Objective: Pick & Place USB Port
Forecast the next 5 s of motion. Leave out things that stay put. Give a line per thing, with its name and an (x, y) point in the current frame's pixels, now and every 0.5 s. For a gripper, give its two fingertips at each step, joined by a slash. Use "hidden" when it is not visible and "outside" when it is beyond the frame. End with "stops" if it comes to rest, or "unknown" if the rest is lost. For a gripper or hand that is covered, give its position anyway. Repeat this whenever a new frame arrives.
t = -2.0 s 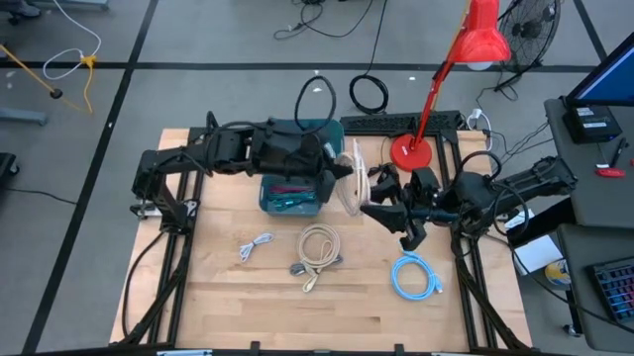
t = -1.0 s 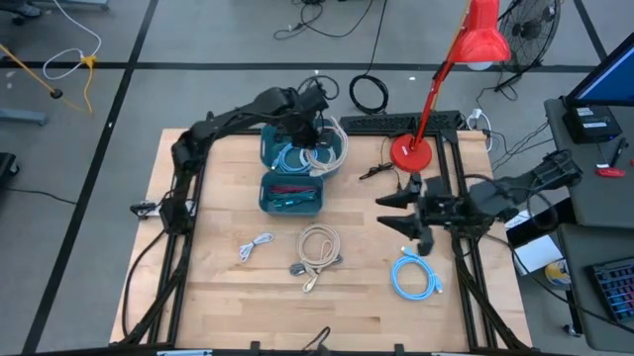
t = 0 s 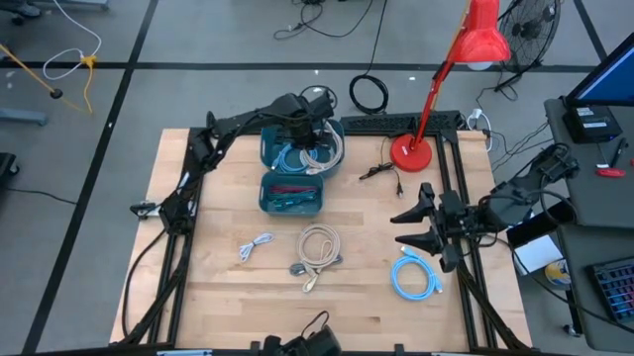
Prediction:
robot's left gripper: (307, 149)/(308, 150) (309, 152)/(310, 152) (307, 150)/(309, 150) (301, 152)/(310, 154) (299, 134)/(311, 138) (309, 193)/(318, 201) (277, 233)/(287, 243) (246, 237)/(255, 246) (249, 239)/(257, 247) (246, 243)/(253, 250) (263, 241)/(264, 242)

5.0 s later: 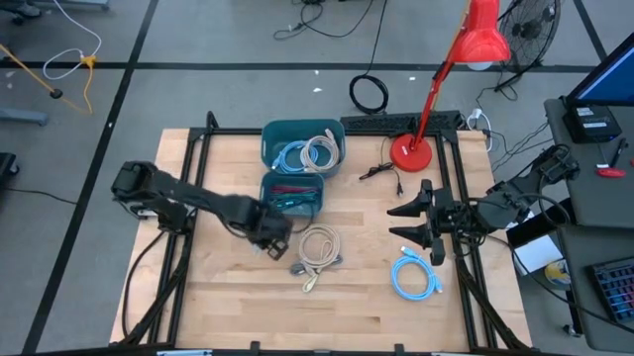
small white bundled cable: (260, 242) hidden (288, 206) stops
blue coiled cable: (415, 276) (415, 276) (415, 276) (415, 276) (415, 276) (415, 276) (415, 276) (406, 271) (394, 266) (382, 260) (361, 192)
robot's left gripper: (263, 241)/(264, 242) (282, 187)/(282, 188) (285, 203)/(285, 204) (284, 201)/(285, 210) (300, 185)/(303, 196) (342, 226)/(347, 237) (320, 247)/(324, 260) (311, 268)/(313, 282) (301, 267)/(305, 281) (294, 242)/(304, 252) (294, 207)/(304, 219)
robot's right gripper: (390, 229)/(388, 214) (388, 227)/(388, 212) (388, 227)/(388, 213) (388, 227)/(388, 213) (388, 227)/(388, 213) (388, 229)/(389, 216) (408, 249)/(415, 242) (419, 266)/(428, 260) (426, 272)/(432, 268) (396, 257)/(398, 256) (359, 193)/(360, 192)

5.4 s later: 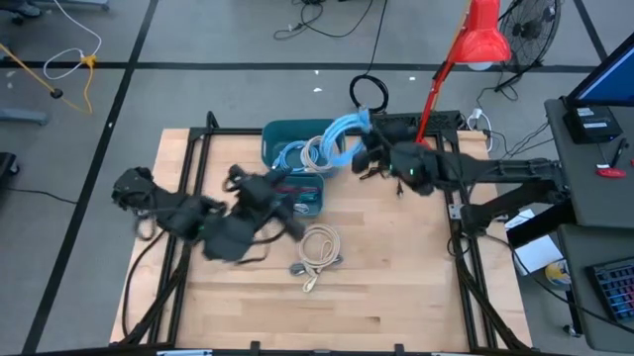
small white bundled cable: (289, 207) (289, 207) (289, 207) (289, 207) (289, 207) (289, 207) (289, 207) (289, 207) (290, 215) (290, 222) (290, 222)
blue coiled cable: (345, 137) (349, 116) (350, 120) (351, 125) (346, 128) (320, 113) (309, 139) (297, 150) (290, 159) stops
small teal bin: (291, 194) (291, 194) (291, 194) (291, 194) (291, 194) (291, 194) (291, 194) (291, 194) (292, 203) (292, 208) (292, 208)
robot's left gripper: (292, 167)/(305, 178) (331, 130)/(343, 138) (329, 116)/(341, 124) (324, 118)/(336, 126) (320, 114)/(330, 120) (297, 104)/(300, 105) (292, 130)/(294, 131) (282, 140)/(284, 141) (267, 146)/(269, 147) (272, 147)/(277, 151) (283, 138)/(288, 143)
robot's right gripper: (359, 133)/(361, 132) (365, 104)/(367, 103) (367, 105)/(369, 103) (370, 114)/(372, 112) (370, 129)/(371, 127) (368, 138)/(376, 130) (366, 165)/(372, 155) (368, 184)/(373, 173) stops

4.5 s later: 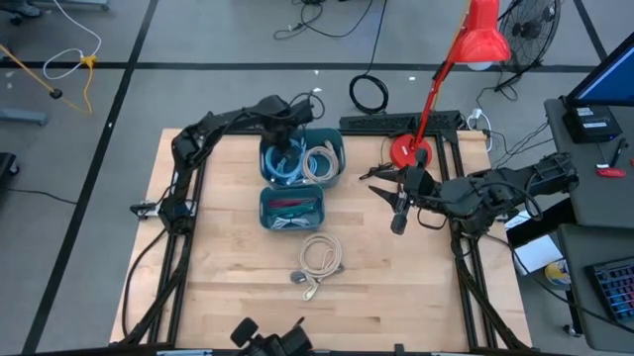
white coiled cable: (320, 163) (320, 163) (320, 163) (320, 163) (320, 163) (320, 161) (320, 157) (320, 154) (321, 151) stops
small white bundled cable: (290, 222) (290, 222) (290, 222) (290, 222) (290, 222) (289, 221) (285, 211) (284, 206) (286, 204) stops
blue coiled cable: (286, 163) (286, 162) (286, 162) (286, 162) (286, 162) (286, 160) (288, 154) (289, 150) (289, 146) stops
large teal bin: (302, 157) (302, 157) (302, 157) (302, 157) (302, 157) (302, 156) (303, 151) (304, 148) stops
small teal bin: (292, 208) (292, 208) (292, 208) (292, 208) (292, 208) (291, 207) (288, 198) (288, 193) (290, 190) stops
robot's left gripper: (272, 147)/(277, 151) (283, 138)/(288, 143) (301, 190)/(301, 190) (300, 218)/(300, 218) (289, 202)/(289, 202) (291, 190)/(291, 190) (291, 181)/(291, 181) (297, 181)/(297, 181) (304, 178)/(304, 178) (305, 173)/(305, 173) (307, 173)/(308, 173)

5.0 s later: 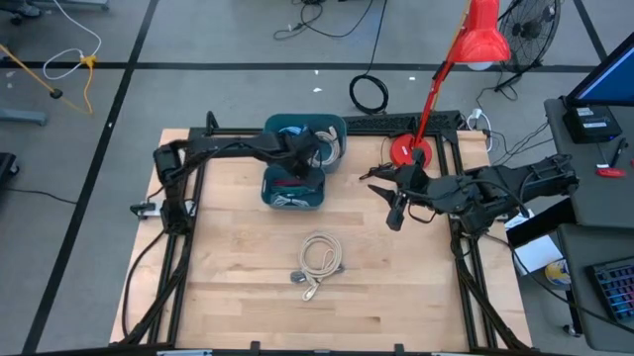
beige coiled cable: (320, 255) (320, 255) (320, 255) (320, 255) (320, 255) (314, 259) (314, 247) (315, 193) (307, 144) (299, 141) (293, 140)
grey bundled cable: (316, 273) (316, 273) (316, 273) (316, 273) (316, 273) (303, 274) (292, 275) (286, 276) stops
cream bundled cable: (319, 275) (319, 275) (319, 275) (319, 275) (319, 275) (311, 278) (302, 281) (295, 283) stops
robot's left gripper: (307, 173)/(308, 173) (310, 173)/(311, 174) (296, 241)/(301, 250) (299, 238)/(307, 250) (304, 230)/(313, 240) (300, 236)/(310, 251) (306, 244)/(307, 246) (309, 173)/(311, 174) (290, 135)/(292, 136) (285, 134)/(286, 135) (277, 131)/(279, 132)
robot's right gripper: (368, 185)/(372, 175) (368, 185)/(372, 175) (372, 188)/(377, 179) (377, 205)/(382, 198) (372, 226)/(377, 219) (370, 228)/(374, 221) (368, 228)/(372, 221) (365, 228)/(369, 221) (368, 212)/(372, 204) (376, 197)/(379, 189) (377, 193)/(380, 185)

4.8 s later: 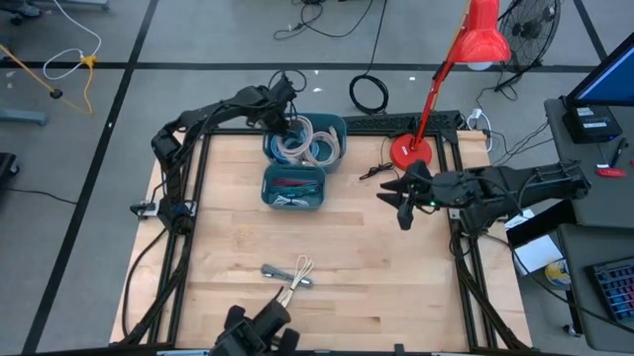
robot's left gripper: (280, 131)/(282, 132) (273, 132)/(275, 133) (271, 132)/(280, 136) (293, 159)/(293, 159) (293, 154)/(293, 154) (294, 156)/(294, 156) (294, 160)/(294, 160) (295, 144)/(295, 144) (280, 165)/(280, 165) (279, 166)/(279, 166) (286, 166)/(286, 166)

